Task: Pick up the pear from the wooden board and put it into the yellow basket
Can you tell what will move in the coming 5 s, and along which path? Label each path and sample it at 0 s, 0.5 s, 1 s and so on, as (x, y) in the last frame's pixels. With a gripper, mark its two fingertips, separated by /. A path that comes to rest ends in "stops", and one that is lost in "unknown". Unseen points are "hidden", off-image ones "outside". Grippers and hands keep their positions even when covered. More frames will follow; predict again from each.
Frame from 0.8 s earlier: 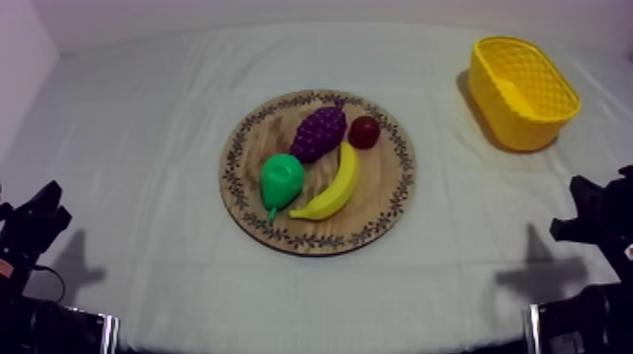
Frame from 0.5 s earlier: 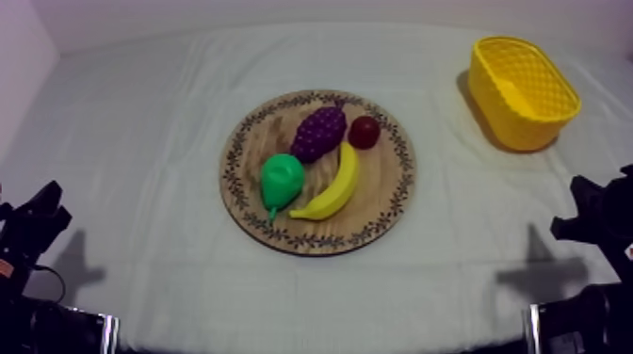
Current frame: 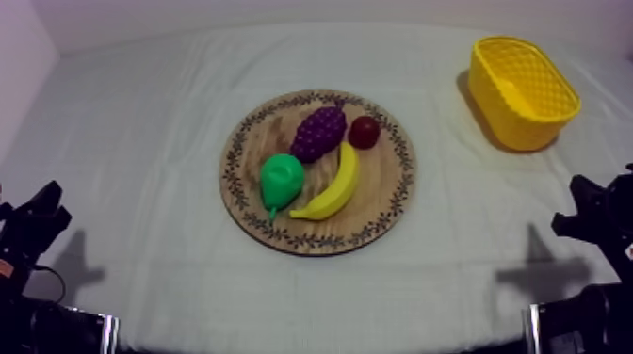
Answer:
green pear: (282, 182) (282, 182) (282, 182) (282, 182) (282, 182) (282, 182) (282, 182) (284, 181) (288, 178) (293, 176) (377, 66)
robot's right gripper: (578, 180)/(578, 180) (578, 163)/(579, 163) (575, 69)/(575, 69) (496, 8)/(496, 8) (380, 67)/(380, 67) (340, 107)/(343, 107) (278, 133)/(348, 119) (258, 172)/(325, 153) (255, 173)/(318, 156) (271, 168)/(316, 155) (346, 54)/(395, 53)

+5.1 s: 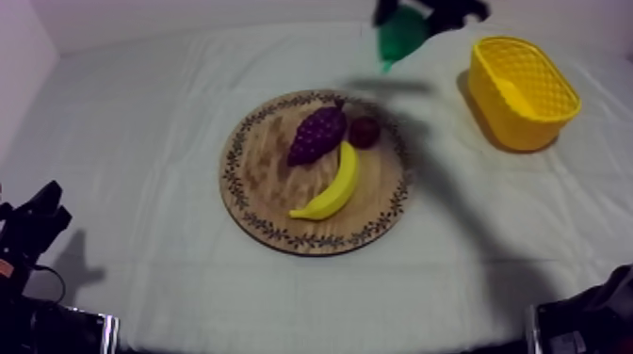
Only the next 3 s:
green pear: (402, 35) (534, 37) (535, 95) (521, 101) (520, 95) stops
robot's right gripper: (384, 25)/(431, 29) (515, 27)/(554, 41) (521, 44)/(573, 64) (569, 38)/(604, 52) (584, 135)/(594, 135) (568, 185)/(569, 185) (569, 181)/(569, 181)

